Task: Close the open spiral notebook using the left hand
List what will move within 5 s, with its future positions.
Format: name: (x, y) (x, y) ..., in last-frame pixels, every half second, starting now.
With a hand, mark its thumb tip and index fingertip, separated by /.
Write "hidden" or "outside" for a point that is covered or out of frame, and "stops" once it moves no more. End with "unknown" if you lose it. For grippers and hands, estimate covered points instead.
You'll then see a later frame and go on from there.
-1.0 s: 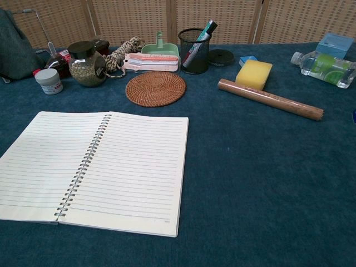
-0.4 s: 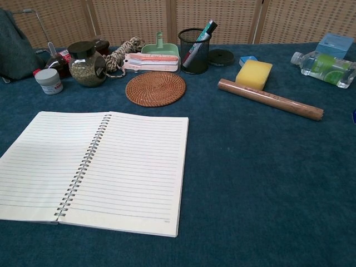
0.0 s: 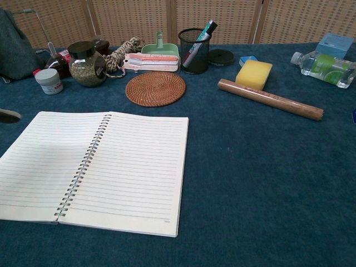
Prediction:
white spiral notebook: (89, 170) (89, 170) (89, 170) (82, 172) (66, 179) (63, 181) (63, 181) (58, 183) (45, 192) (36, 202) (35, 203)
left robot hand: (0, 189)/(19, 119) (0, 212)/(70, 140) (32, 218)/(103, 157) (23, 237)/(92, 178) (4, 262)/(60, 202) (0, 258)/(39, 197) (0, 245)/(14, 184) (0, 250)/(1, 191) outside outside outside

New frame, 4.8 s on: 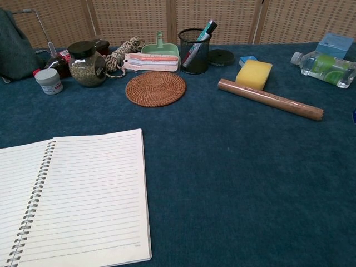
white spiral notebook: (35, 203) (35, 203) (35, 203) (38, 201) (43, 198) (39, 193) (36, 189) (45, 181) (72, 185) (91, 189) (91, 189)
left robot hand: outside outside outside outside outside outside outside (0, 200)/(0, 186) (17, 178)/(50, 159) (20, 148)/(74, 113) (7, 127)/(54, 75)

